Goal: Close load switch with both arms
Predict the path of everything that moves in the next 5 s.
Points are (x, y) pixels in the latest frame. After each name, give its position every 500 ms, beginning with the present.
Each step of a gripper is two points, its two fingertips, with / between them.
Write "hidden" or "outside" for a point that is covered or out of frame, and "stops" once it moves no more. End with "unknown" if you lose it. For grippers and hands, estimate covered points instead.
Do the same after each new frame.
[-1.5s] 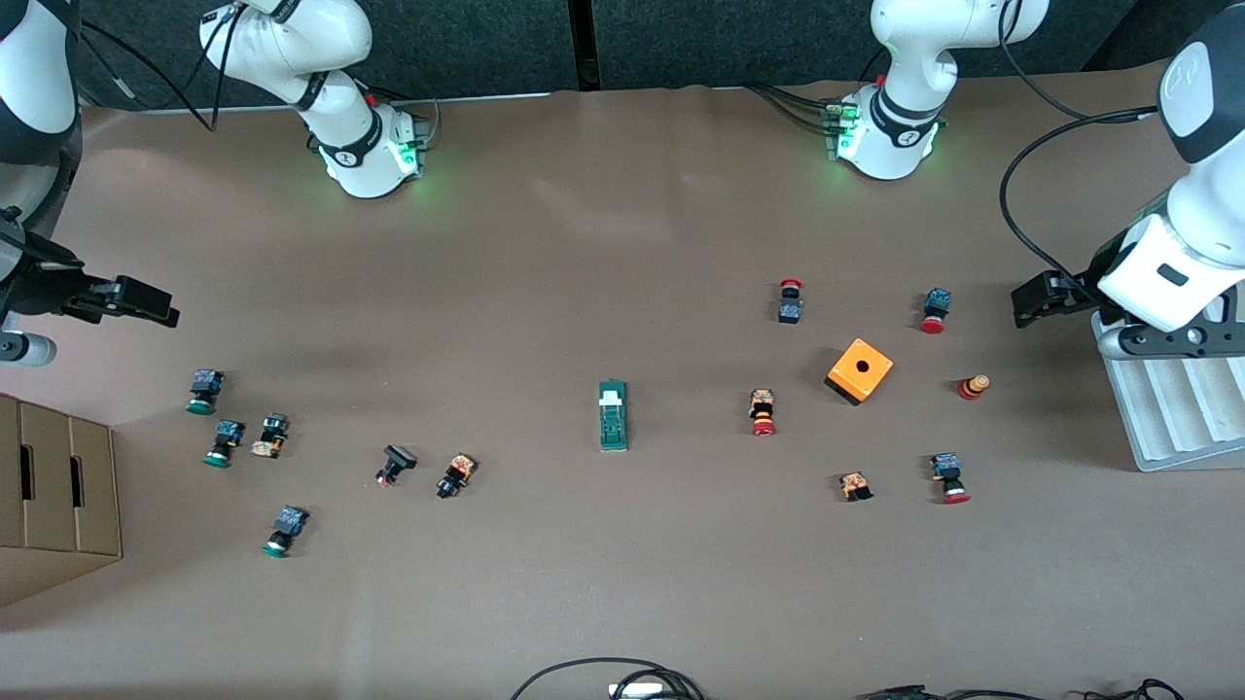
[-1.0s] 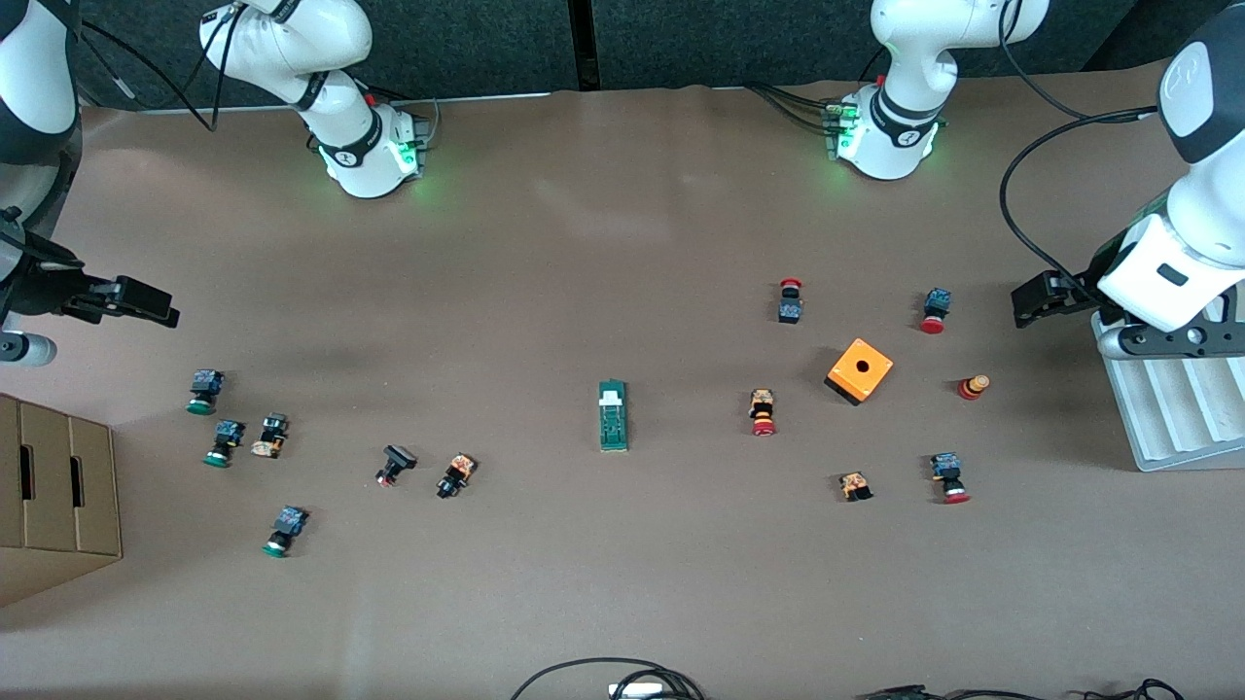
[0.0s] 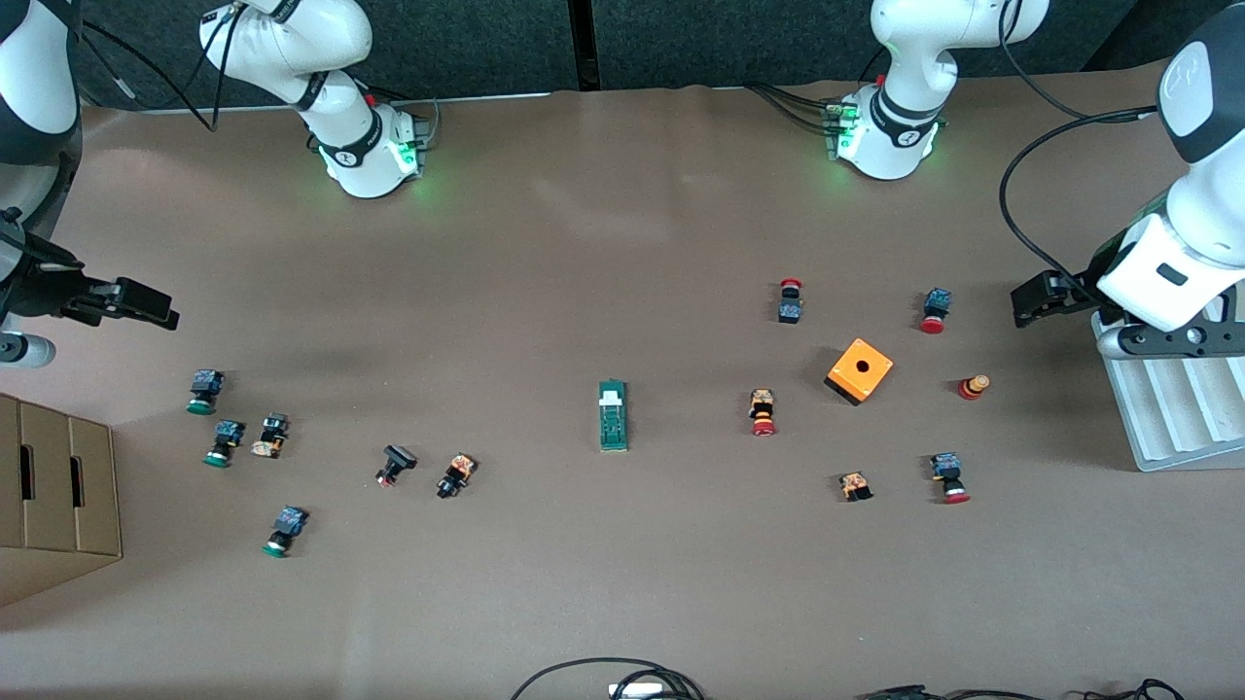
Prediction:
robot's left gripper: (1020, 321)/(1098, 319) (1019, 321)/(1098, 319) (1007, 320)/(1085, 319) (957, 315)/(1034, 310) (899, 304)/(975, 295) (823, 289)/(894, 271) (765, 290)/(833, 270) (693, 288)/(758, 265) (638, 301)/(699, 278) (604, 322)/(660, 301) (579, 349)/(633, 335)
robot's right gripper: (101, 321)/(171, 325) (102, 322)/(172, 325) (102, 322)/(172, 325) (102, 322)/(172, 325) (102, 322)/(172, 325) (101, 322)/(172, 325) (101, 322)/(171, 325) (99, 322)/(169, 326) (127, 334)/(195, 337) (166, 352)/(233, 351) (238, 379)/(299, 388)

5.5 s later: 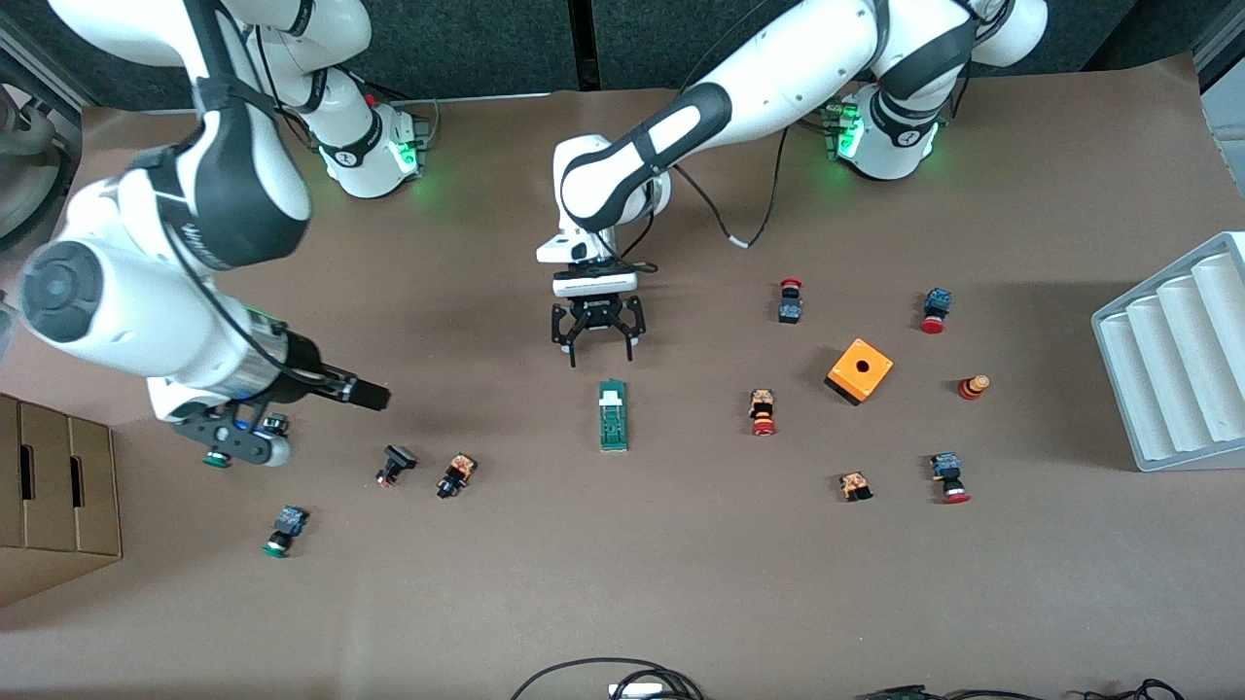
robot's left gripper: (575, 368)/(627, 362) (578, 380)/(628, 378) (587, 387)/(636, 385) (590, 390)/(634, 389) stops
robot's right gripper: (326, 382)/(381, 402) (383, 389)/(435, 417) (456, 404)/(502, 440) (506, 393)/(544, 437) (550, 411)/(578, 459) (583, 406)/(598, 458) (596, 389)/(609, 433) (601, 382)/(611, 415) (607, 380)/(616, 408) (608, 387)/(615, 409) (608, 392)/(613, 410)

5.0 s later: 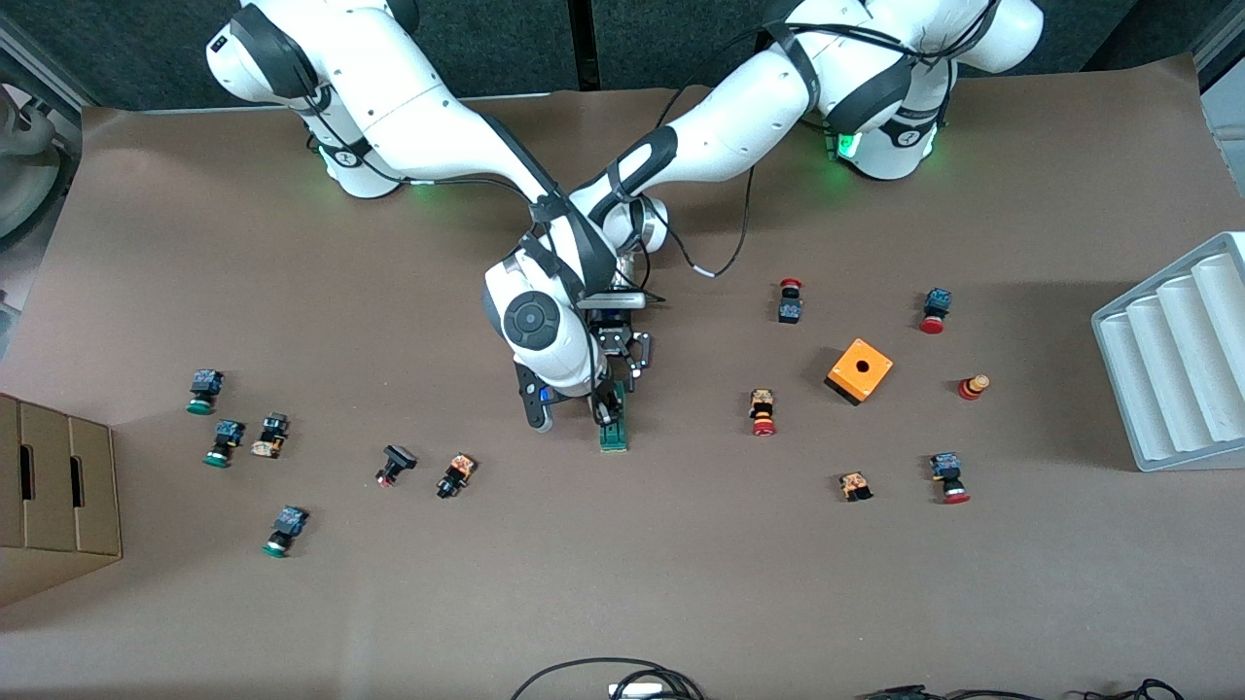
white lever of green load switch: (611, 399) (611, 402) (611, 406) (611, 411) (611, 419) (612, 426) (613, 432) (613, 435) (613, 441) stops
robot's right gripper: (608, 392)/(613, 410) (605, 397)/(610, 414) (602, 404)/(606, 417) (605, 409)/(607, 419) (611, 419)/(613, 431) (610, 424)/(612, 436) (609, 431)/(612, 445) (610, 432)/(612, 446) (609, 439)/(612, 453) (609, 444)/(612, 458) (584, 435)/(593, 474)

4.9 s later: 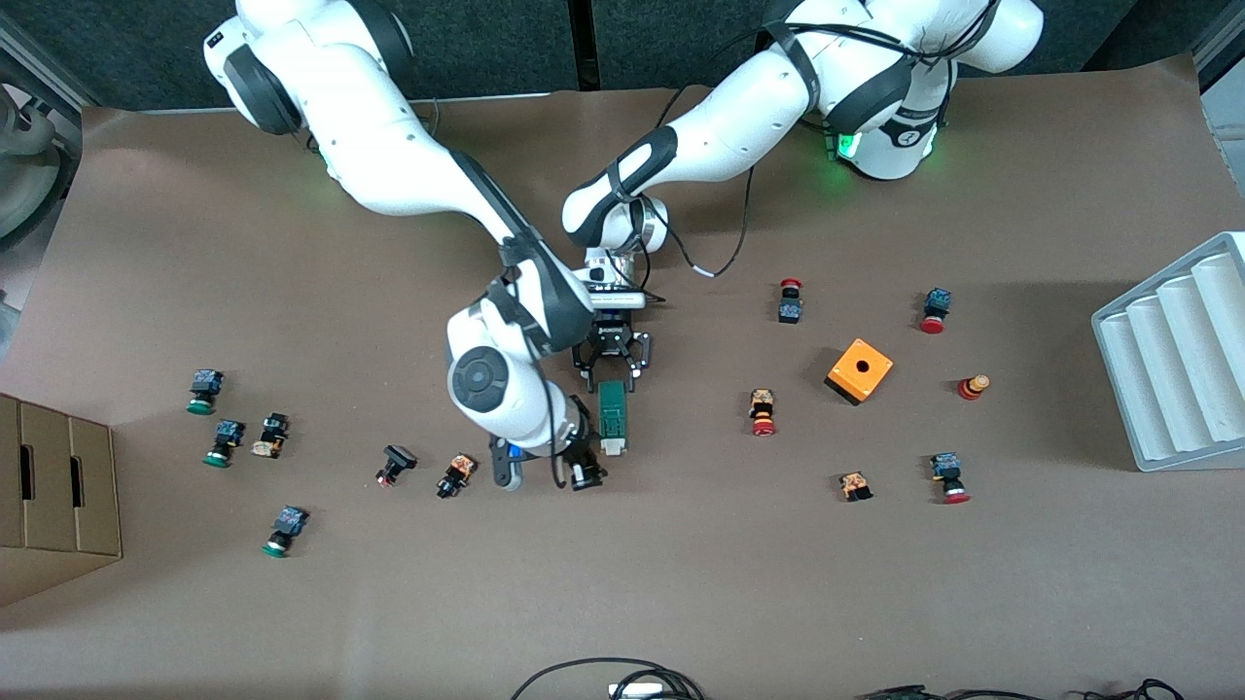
robot's left gripper: (591, 394)/(628, 394) (591, 394)/(628, 394) (590, 394)/(628, 394) (583, 392)/(632, 390) (574, 380)/(624, 375) (570, 360)/(620, 356) (576, 344)/(627, 348) (597, 338)/(649, 350) (641, 351)/(701, 371) (716, 352)/(786, 375) (760, 327)/(836, 348)
robot's right gripper: (595, 439)/(600, 470) (481, 406)/(512, 454) (293, 349)/(345, 372) (144, 317)/(209, 317) (91, 325)/(160, 319) (81, 329)/(152, 322) stops

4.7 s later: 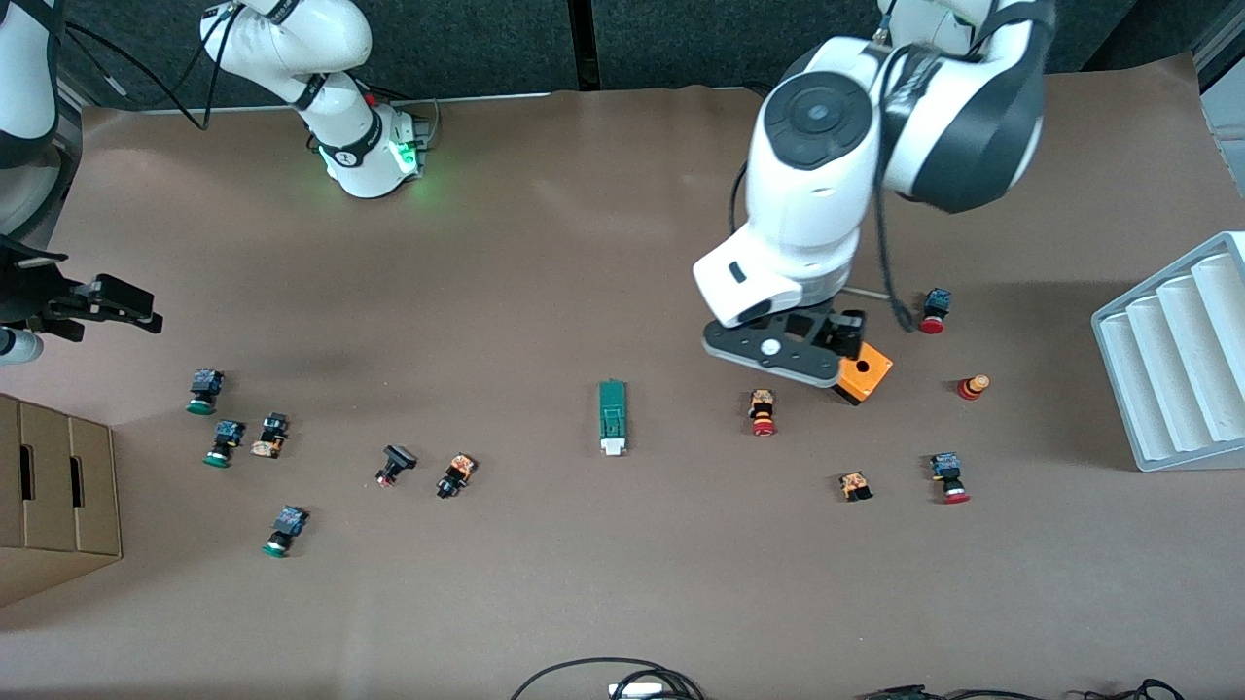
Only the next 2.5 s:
robot's left gripper: (746, 342)/(820, 363) (788, 327)/(866, 347) (869, 332)/(951, 347) (947, 328)/(1028, 335) (989, 308)/(1067, 308) (991, 307)/(1068, 306)

